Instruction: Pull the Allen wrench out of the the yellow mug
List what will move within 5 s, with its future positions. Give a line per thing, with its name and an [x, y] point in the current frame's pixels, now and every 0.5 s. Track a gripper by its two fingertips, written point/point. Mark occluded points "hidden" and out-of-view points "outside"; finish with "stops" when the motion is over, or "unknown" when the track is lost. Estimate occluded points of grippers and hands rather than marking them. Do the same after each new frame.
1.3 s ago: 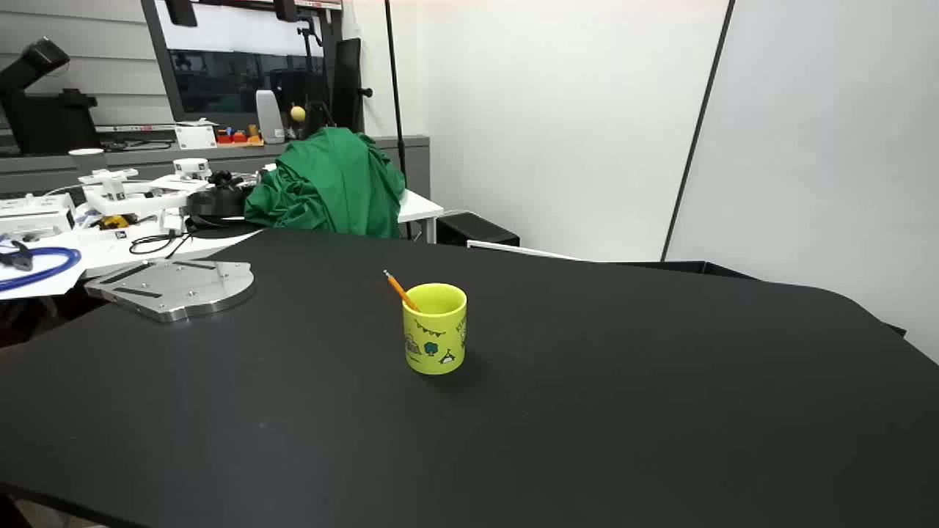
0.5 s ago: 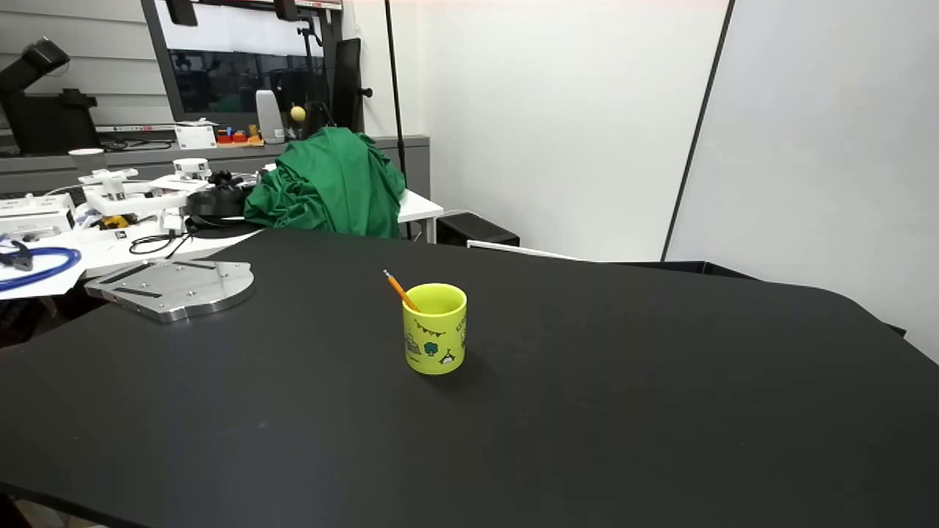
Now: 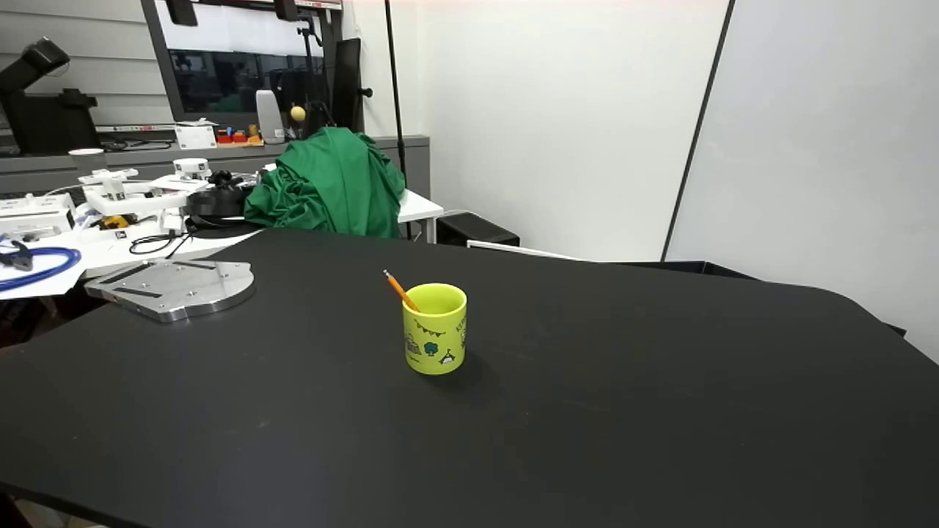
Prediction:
gripper: [285, 18]/[192, 23] [285, 18]/[192, 23] [285, 18]/[192, 22] [308, 38]/[221, 44] [352, 96]/[280, 107] [398, 122]/[341, 140] [416, 174]/[362, 191] [421, 219]/[369, 226] [418, 265]/[366, 264] [421, 299]/[370, 293] [421, 312]/[372, 301]

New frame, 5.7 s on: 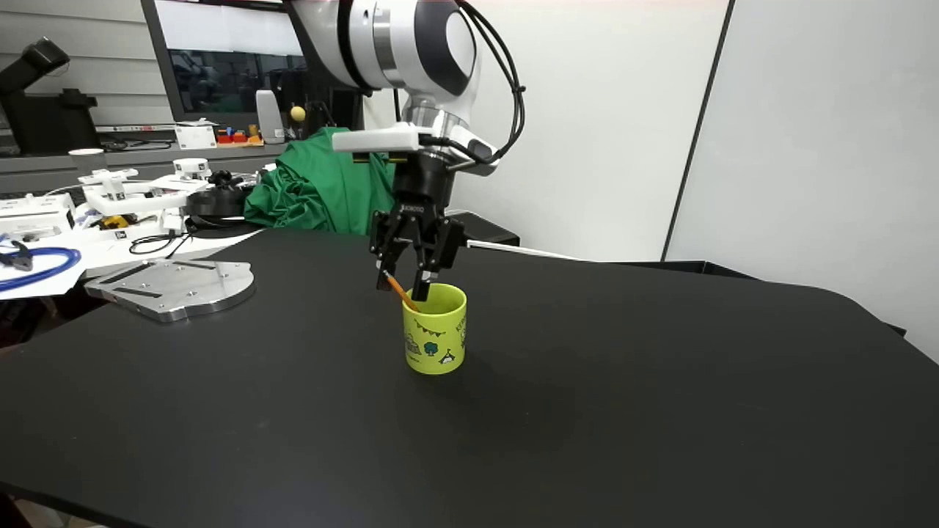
orange Allen wrench: [418, 312] [421, 315] [422, 306] [425, 276] [432, 234] [456, 207] [552, 236] [633, 322] [662, 389] [656, 415] [656, 415]
yellow patterned mug: [434, 329] [434, 329] [435, 326] [437, 320] [439, 312] stops
gripper: [419, 300]/[385, 290] [410, 301]/[400, 298] [409, 291]/[405, 289] [407, 250]/[403, 248] [404, 193]/[401, 192] [440, 181]/[435, 180] [541, 217]/[535, 218] [625, 310]/[618, 309] [652, 377]/[643, 376] [653, 354]/[612, 349] [622, 306]/[566, 291]

